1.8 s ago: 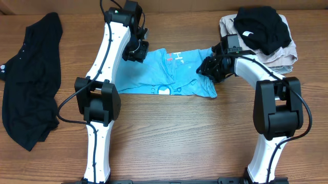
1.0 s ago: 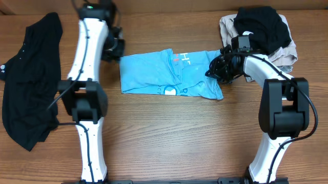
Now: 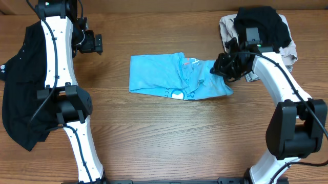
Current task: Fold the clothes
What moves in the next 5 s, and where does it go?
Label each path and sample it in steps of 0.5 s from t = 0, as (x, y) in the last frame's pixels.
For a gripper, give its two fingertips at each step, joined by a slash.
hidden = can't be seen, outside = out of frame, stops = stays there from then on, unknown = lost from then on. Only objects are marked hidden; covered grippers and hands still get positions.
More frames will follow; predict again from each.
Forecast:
light blue printed T-shirt: (178, 77) (163, 74) (154, 73) stops
robot's left gripper: (76, 56)/(101, 53) (76, 56)/(101, 53) (76, 56)/(101, 53) (76, 54)/(101, 51) (77, 54)/(102, 50) (96, 45)/(121, 44) (64, 9)/(102, 12) (64, 10)/(102, 13) (64, 11)/(101, 14) (64, 12)/(101, 15) (71, 16)/(107, 19)
robot's right gripper: (212, 71)/(212, 72) (176, 60)/(177, 60) (146, 61)/(148, 61) (135, 68)/(157, 67) (155, 48)/(173, 49) (155, 49)/(168, 50) (155, 50)/(164, 51) (152, 54)/(154, 54) (133, 43)/(133, 43) (132, 65)/(154, 64) (151, 65)/(167, 65)

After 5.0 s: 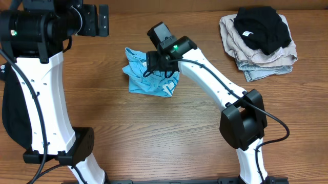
light blue printed T-shirt: (152, 74) (152, 74) (152, 74) (152, 74) (151, 74) (149, 75) (147, 76) (145, 77) (150, 77) (172, 79) (172, 79)
robot's left gripper: (71, 16)/(107, 19) (73, 17)/(108, 19) (73, 18)/(108, 20) (73, 18)/(108, 20) (72, 10)/(107, 12) (67, 5)/(103, 7) (68, 5)/(104, 8) (73, 8)/(107, 10) (74, 9)/(108, 11) (77, 8)/(110, 11) (80, 8)/(113, 10)
robot's right gripper: (151, 65)/(167, 65) (151, 68)/(164, 68) (155, 70)/(161, 69) (156, 72)/(159, 72) (146, 75)/(146, 75) (114, 105)/(128, 99) (158, 71)/(178, 74) (162, 95)/(175, 98) (172, 97)/(172, 97) (208, 70)/(219, 74) (175, 80)/(186, 83)

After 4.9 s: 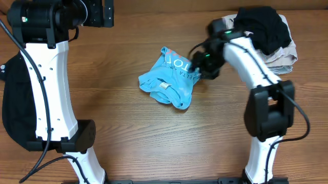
light blue printed T-shirt: (172, 79) (172, 79) (172, 79) (173, 78) (179, 78) (189, 76) (198, 75) (203, 75) (208, 74) (209, 73) (207, 68)
robot's left gripper: (80, 8)/(113, 10) (81, 8)/(114, 10) (83, 8)/(116, 10) (83, 7)/(116, 10) (83, 9)/(116, 11) (84, 9)/(116, 12) (84, 10)/(116, 13) (84, 10)/(116, 13) (85, 12)/(117, 15) stops
robot's right gripper: (186, 74)/(197, 78) (163, 92)/(175, 95) (191, 83)/(203, 88) (202, 67)/(216, 75) (166, 83)/(182, 91) (166, 88)/(182, 94) (200, 80)/(217, 86) (210, 66)/(225, 78) (209, 74)/(219, 90) (207, 76)/(214, 90) (210, 77)/(211, 78)

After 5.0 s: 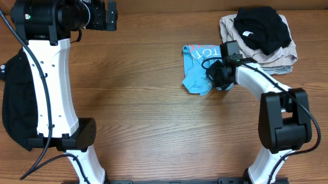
light blue printed T-shirt: (207, 68) (214, 35) (238, 9) (252, 19) (261, 28) (263, 30) (264, 31) (262, 34) stops
robot's left gripper: (85, 14)/(117, 16) (85, 13)/(117, 16) (85, 12)/(117, 15) (85, 10)/(117, 12) (85, 8)/(117, 10) (85, 8)/(117, 10) (85, 8)/(117, 10) (91, 12)/(120, 14) (93, 17)/(122, 19) stops
robot's right gripper: (210, 77)/(211, 78) (218, 43)/(220, 44) outside outside (268, 32)/(276, 42) (281, 33)/(298, 46) outside/(320, 4) (254, 33)/(277, 38) (259, 28)/(283, 35) outside (318, 3)/outside

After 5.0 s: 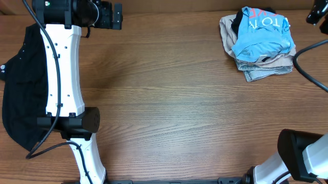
robot's left gripper: (93, 17)/(122, 19) (93, 17)/(122, 19) (93, 17)/(122, 19) (93, 17)/(122, 19) (93, 17)/(122, 19) (93, 17)/(122, 19) (93, 17)/(122, 19) (93, 17)/(122, 19) (93, 17)/(122, 19) (94, 17)/(122, 19) (113, 30)/(142, 35)
robot's right gripper: (318, 3)/outside (315, 14)/outside (301, 44)/outside (271, 65)/(300, 75) (248, 92)/(271, 97) (235, 100)/(261, 100) (231, 105)/(256, 105) (236, 104)/(262, 105) stops

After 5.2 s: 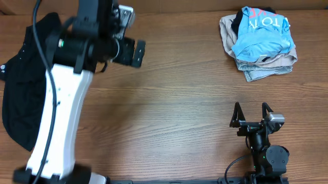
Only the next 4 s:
robot's left gripper: (113, 45)/(142, 52) (113, 72)/(140, 80) (98, 99)/(126, 105) (93, 103)/(121, 108) (94, 106)/(121, 110) stops

